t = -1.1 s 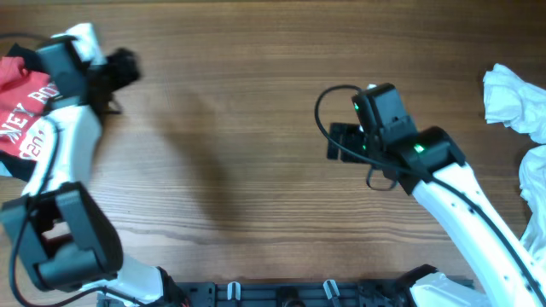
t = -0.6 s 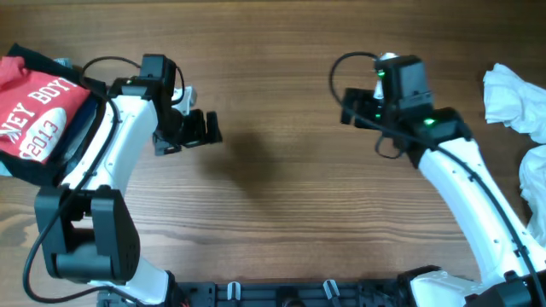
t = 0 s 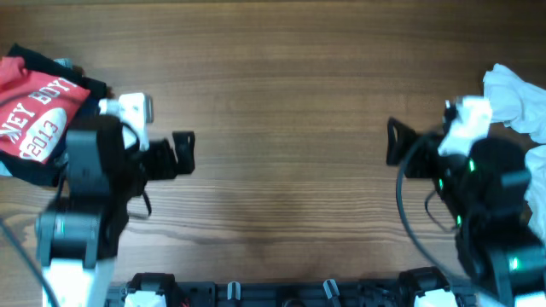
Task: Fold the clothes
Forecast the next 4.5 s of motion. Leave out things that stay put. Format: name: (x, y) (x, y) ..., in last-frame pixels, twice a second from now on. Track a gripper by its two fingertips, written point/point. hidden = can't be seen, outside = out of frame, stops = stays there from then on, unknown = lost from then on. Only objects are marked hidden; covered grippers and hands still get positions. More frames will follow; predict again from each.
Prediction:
robot's left gripper: (143, 138)/(191, 136) (138, 152)/(188, 151) (139, 153)/(188, 151) (138, 153)/(188, 151) (138, 153)/(188, 152) (138, 153)/(188, 152) (127, 184)/(177, 181) (132, 151)/(181, 155) (148, 162)/(193, 165) (148, 162)/(193, 165)
robot's right gripper: (392, 122)/(443, 124) (389, 165)/(437, 167) (388, 158)/(440, 150) (375, 162)/(422, 153) stops

